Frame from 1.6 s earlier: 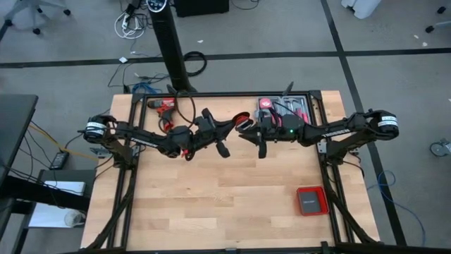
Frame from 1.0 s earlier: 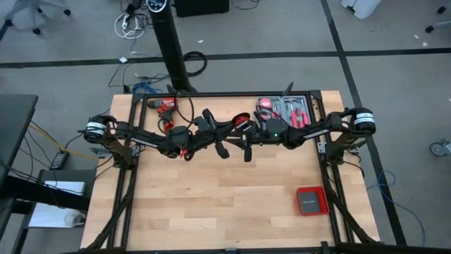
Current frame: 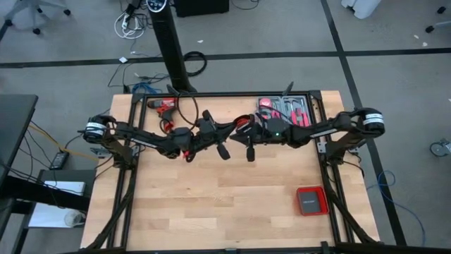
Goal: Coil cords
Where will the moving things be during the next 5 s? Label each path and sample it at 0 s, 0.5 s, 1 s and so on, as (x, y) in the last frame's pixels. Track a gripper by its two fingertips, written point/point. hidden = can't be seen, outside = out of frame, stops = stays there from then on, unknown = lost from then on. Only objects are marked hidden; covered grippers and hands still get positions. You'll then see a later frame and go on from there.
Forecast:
red wire spool: (243, 124) (241, 124) (239, 123) (236, 118) (235, 114) (239, 116) (241, 116) (241, 117) (242, 119) (243, 121) (244, 122)
robot's left gripper: (237, 123)/(237, 123) (232, 120)/(232, 120) (232, 121)/(232, 121) (230, 116)/(230, 116) (229, 114)/(229, 114) (234, 117)/(234, 117) (236, 118)/(236, 118) (235, 118)/(235, 118) (235, 118)/(235, 118) (236, 120)/(236, 120) (238, 122)/(238, 122)
robot's right gripper: (229, 137)/(229, 137) (246, 123)/(246, 123) (253, 116)/(253, 116) (249, 117)/(249, 117) (241, 119)/(241, 119) (233, 124)/(233, 124) (232, 128)/(232, 127) (233, 130)/(235, 126) (234, 136)/(235, 133) (228, 137)/(229, 134) (227, 135)/(227, 132)

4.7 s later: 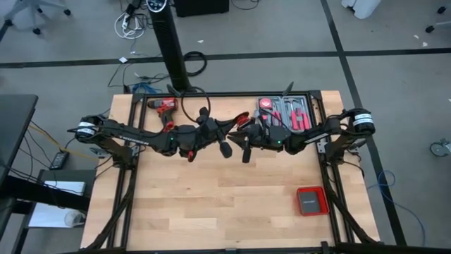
robot's right gripper: (228, 137)/(228, 134) (225, 136)/(225, 133) (225, 135)/(225, 135) (243, 124)/(243, 124) (261, 111)/(261, 111) (251, 116)/(251, 116) (238, 124)/(238, 124) (234, 126)/(235, 125) (234, 127)/(235, 126) (234, 129)/(235, 126) (237, 135)/(237, 133)

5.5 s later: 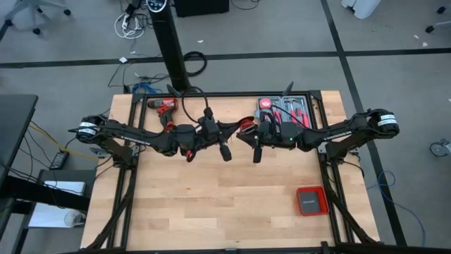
red wire spool: (247, 126) (249, 132) (249, 133) (249, 134) (248, 132) (247, 130) (247, 133) stops
robot's left gripper: (241, 124)/(241, 124) (243, 129)/(243, 129) (244, 131)/(244, 131) (244, 131)/(244, 131) (242, 130)/(242, 130) (240, 127)/(240, 127) (241, 131)/(241, 131) stops
robot's right gripper: (236, 136)/(237, 134) (234, 138)/(234, 135) (228, 145)/(228, 142) (231, 146)/(231, 143) (234, 149)/(234, 146) (238, 157)/(238, 155) (230, 144)/(230, 142) (230, 147)/(229, 146) (236, 142)/(236, 140) (232, 144)/(232, 143) (232, 143)/(232, 141)

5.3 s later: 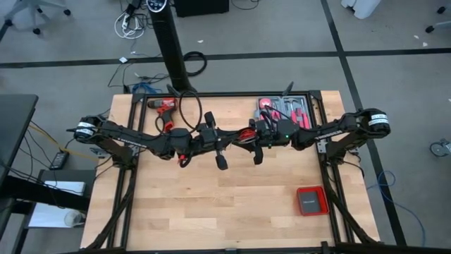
red wire spool: (247, 136) (247, 136) (243, 124) (234, 107) (231, 91) (232, 89) (233, 90) (237, 97) (238, 100) stops
robot's left gripper: (241, 133)/(241, 133) (241, 132)/(241, 132) (238, 123)/(238, 123) (228, 108)/(228, 108) (225, 89)/(225, 89) (226, 89)/(226, 89) (228, 91)/(228, 91) (232, 96)/(232, 96) stops
robot's right gripper: (232, 143)/(232, 141) (231, 142)/(231, 140) (229, 141)/(229, 139) (238, 130)/(238, 128) (239, 112)/(239, 110) (241, 110)/(241, 108) (237, 112)/(238, 110) (229, 116)/(229, 114) (227, 114)/(228, 112) stops

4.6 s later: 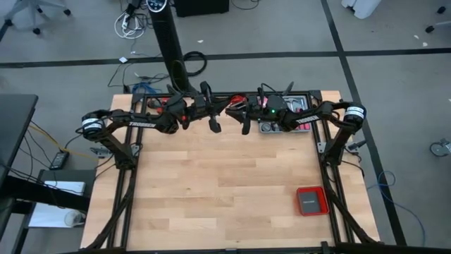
red wire spool: (237, 102) (237, 102) (238, 101) (238, 101) (237, 107) (236, 110) (235, 111) (237, 116) (238, 119) (239, 121) (237, 114)
robot's left gripper: (233, 99)/(233, 99) (233, 99)/(233, 99) (233, 99)/(233, 99) (233, 99)/(233, 99) (232, 106)/(232, 106) (231, 109)/(231, 109) (230, 110)/(230, 110) (232, 114)/(232, 114) (234, 118)/(234, 118) (235, 119)/(235, 119) (233, 110)/(233, 110)
robot's right gripper: (226, 112)/(226, 110) (226, 111)/(226, 109) (226, 111)/(226, 111) (238, 109)/(238, 109) (248, 104)/(248, 104) (251, 98)/(251, 98) (242, 103)/(242, 103) (230, 108)/(230, 108) (229, 113)/(229, 112) (229, 115)/(229, 112) (230, 106)/(231, 104)

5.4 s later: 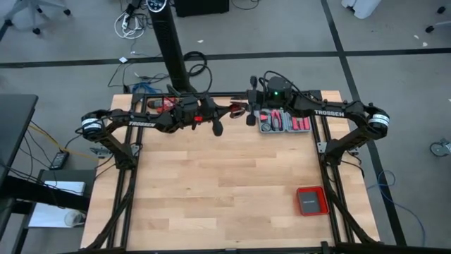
red wire spool: (237, 110) (235, 109) (235, 104) (236, 97) (236, 98) (235, 97) (235, 96) (235, 95) (234, 95) (229, 97) (234, 106)
robot's left gripper: (231, 109)/(231, 109) (230, 108)/(230, 108) (230, 102)/(230, 102) (230, 97)/(230, 97) (230, 97)/(230, 97) (228, 97)/(228, 97) (228, 97)/(228, 97) (228, 96)/(228, 96) (230, 96)/(230, 96) (224, 98)/(224, 98) (229, 104)/(229, 104)
robot's right gripper: (231, 102)/(231, 99) (229, 98)/(230, 96) (228, 101)/(229, 99) (226, 104)/(227, 101) (226, 114)/(226, 111) (229, 115)/(229, 112) (236, 121)/(235, 119) (241, 114)/(242, 112) (230, 116)/(231, 113) (228, 116)/(228, 113) (227, 119)/(227, 115)

